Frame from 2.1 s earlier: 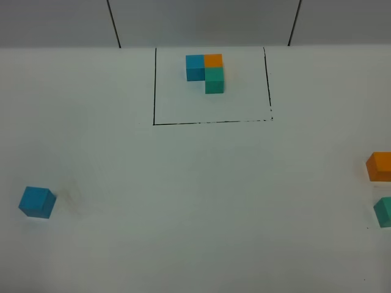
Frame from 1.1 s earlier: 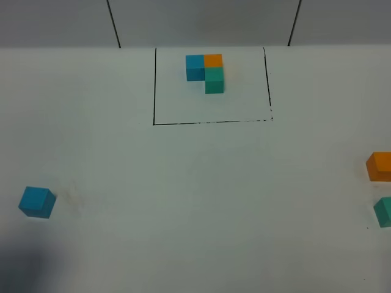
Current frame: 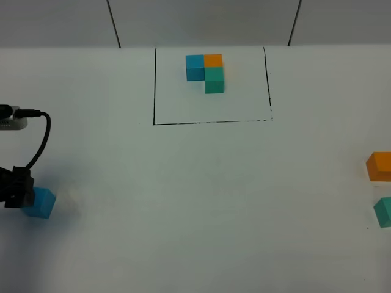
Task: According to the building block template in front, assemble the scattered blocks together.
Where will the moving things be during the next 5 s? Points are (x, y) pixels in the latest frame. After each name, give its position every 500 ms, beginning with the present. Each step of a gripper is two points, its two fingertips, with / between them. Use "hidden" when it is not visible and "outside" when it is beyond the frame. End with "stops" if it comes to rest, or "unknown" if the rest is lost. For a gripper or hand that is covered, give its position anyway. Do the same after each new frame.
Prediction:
blue cube: (37, 202) (37, 202) (37, 202) (37, 202) (38, 202) (62, 187) (141, 148) (193, 136) (210, 140) stops
left gripper: (27, 205)/(28, 182) (40, 206)/(42, 183) (39, 210)/(44, 186) (53, 216)/(59, 193) (53, 214)/(63, 194) (69, 200)/(77, 186) (152, 163)/(134, 156) (197, 151)/(186, 142) (207, 158)/(200, 148) (207, 159)/(200, 148) (206, 158)/(199, 143)

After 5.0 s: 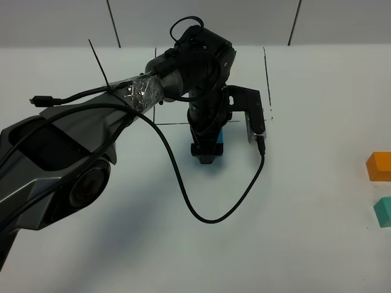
left gripper: (206, 162)/(200, 146) (195, 111)/(183, 104) outside outside outside outside outside outside outside outside outside

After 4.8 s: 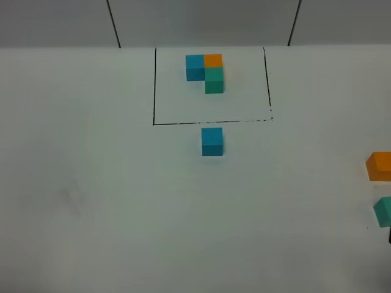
orange cube: (381, 167) (381, 167) (381, 167) (381, 167) (357, 159) (328, 149) (289, 142) (260, 133) (249, 132) (244, 137) (238, 141)
right gripper: outside (362, 161)/(364, 138) (361, 164)/(363, 143) (360, 170)/(360, 150) (346, 171)/(347, 151) (328, 171)/(331, 151) (305, 161)/(300, 147) (281, 148)/(271, 139) (267, 147)/(259, 138) (260, 152)/(253, 142) (253, 157)/(247, 146)

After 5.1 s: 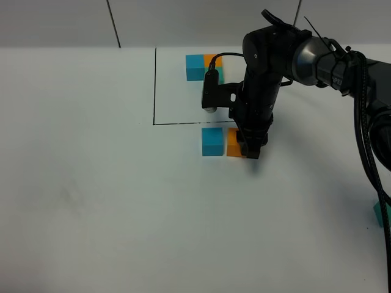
green cube: (389, 212) (389, 212) (389, 212) (389, 212) (389, 212) (389, 212) (389, 212) (389, 212) hidden (384, 206) (351, 197)
right gripper: (252, 157)/(246, 146) (252, 157)/(244, 146) (251, 157)/(243, 146) (249, 157)/(242, 145) (253, 156)/(249, 139) (303, 150)/(299, 127) (358, 186)/(359, 162) (373, 213)/(375, 191) (373, 223)/(370, 203) (370, 222)/(361, 201) (345, 210)/(325, 191)

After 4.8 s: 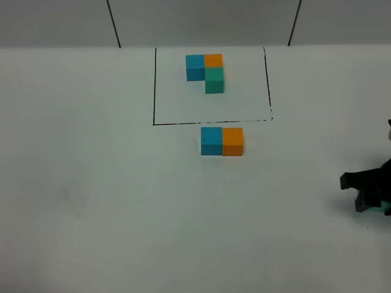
green cube: (374, 198) (301, 195) (243, 167) (235, 166) (232, 165) (234, 164) (234, 164) (233, 163) stops
right gripper: (359, 210)/(344, 186) (316, 211)/(285, 204) (257, 181)/(229, 181) (249, 179)/(222, 178) (245, 177)/(219, 178) (247, 178)/(222, 179) (247, 177)/(221, 178) (245, 177)/(220, 177) (244, 175)/(219, 175) stops

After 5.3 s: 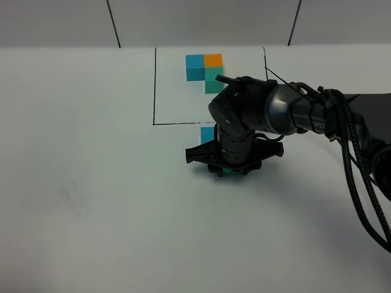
right gripper: (245, 173)/(220, 175) (244, 173)/(220, 175) (245, 173)/(219, 175) (247, 172)/(218, 175) (259, 164)/(219, 170) (274, 153)/(220, 164) (323, 159)/(277, 163) (384, 160)/(367, 151) outside outside outside

